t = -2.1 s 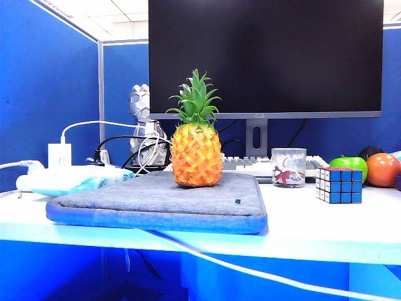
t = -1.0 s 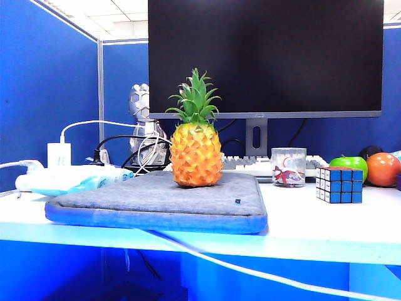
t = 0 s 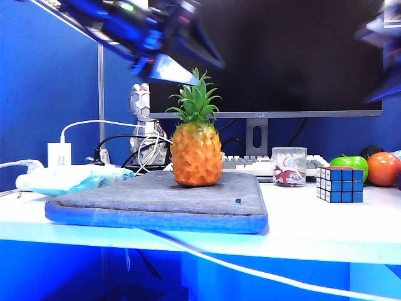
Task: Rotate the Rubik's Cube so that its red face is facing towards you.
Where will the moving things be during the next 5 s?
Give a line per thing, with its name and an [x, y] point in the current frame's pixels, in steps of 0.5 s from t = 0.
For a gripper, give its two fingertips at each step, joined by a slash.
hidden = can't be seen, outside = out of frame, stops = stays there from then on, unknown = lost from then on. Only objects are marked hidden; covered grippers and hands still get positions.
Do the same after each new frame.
Rubik's cube: [339, 185] [339, 185] [336, 184] [327, 180] [321, 179] [321, 179] [321, 176] [321, 164] [341, 64] hidden hidden
robot's left gripper: [200, 85]/[227, 70] [242, 83]/[273, 76] [243, 85]/[275, 78] [243, 86]/[275, 78] [243, 87]/[275, 79] [243, 87]/[275, 79] [244, 87]/[276, 78] [247, 95]/[279, 84] [223, 38]/[240, 9] outside [200, 6]/outside
robot's right gripper: [366, 96]/[366, 96] [347, 142]/[348, 142] [350, 181]/[350, 181] [334, 178]/[334, 178] [330, 155]/[330, 156] [309, 150]/[344, 159] [306, 180]/[339, 187] [312, 169]/[333, 175] [343, 67]/[360, 86] outside outside

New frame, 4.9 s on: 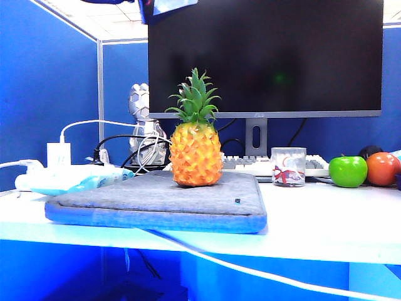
Rubik's cube: hidden hidden hidden hidden [336, 9] [373, 57] [385, 143] [384, 190] [372, 192] [353, 186] [340, 184]
robot's left gripper: [199, 5]/outside outside outside outside outside outside [228, 52]/[236, 34] [268, 68]/[275, 65] [269, 69]/[277, 65] [271, 64]/[281, 59] [273, 60]/[284, 54]
robot's right gripper: outside outside outside outside outside [370, 46]/[400, 59] [384, 129]/outside [380, 189]/outside [357, 196]/[389, 201] [337, 192]/[365, 195] [325, 194]/[351, 196]

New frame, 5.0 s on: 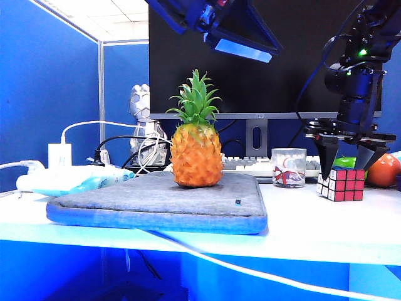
robot's left gripper: [273, 60]/[284, 54] [274, 58]/[285, 52] [273, 54]/[287, 46] [234, 19]/[251, 15] outside outside outside outside outside outside outside
robot's right gripper: [325, 194]/[351, 196] [312, 204]/[350, 207] [315, 178]/[354, 182] [325, 81]/[356, 89] outside outside outside outside outside outside outside

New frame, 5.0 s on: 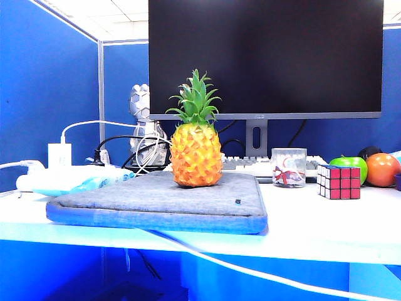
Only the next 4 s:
robot's left gripper: outside outside outside [16, 113]/[18, 113] [21, 123]/[22, 123] [19, 123]/[21, 123] [19, 122]/[20, 122] outside outside

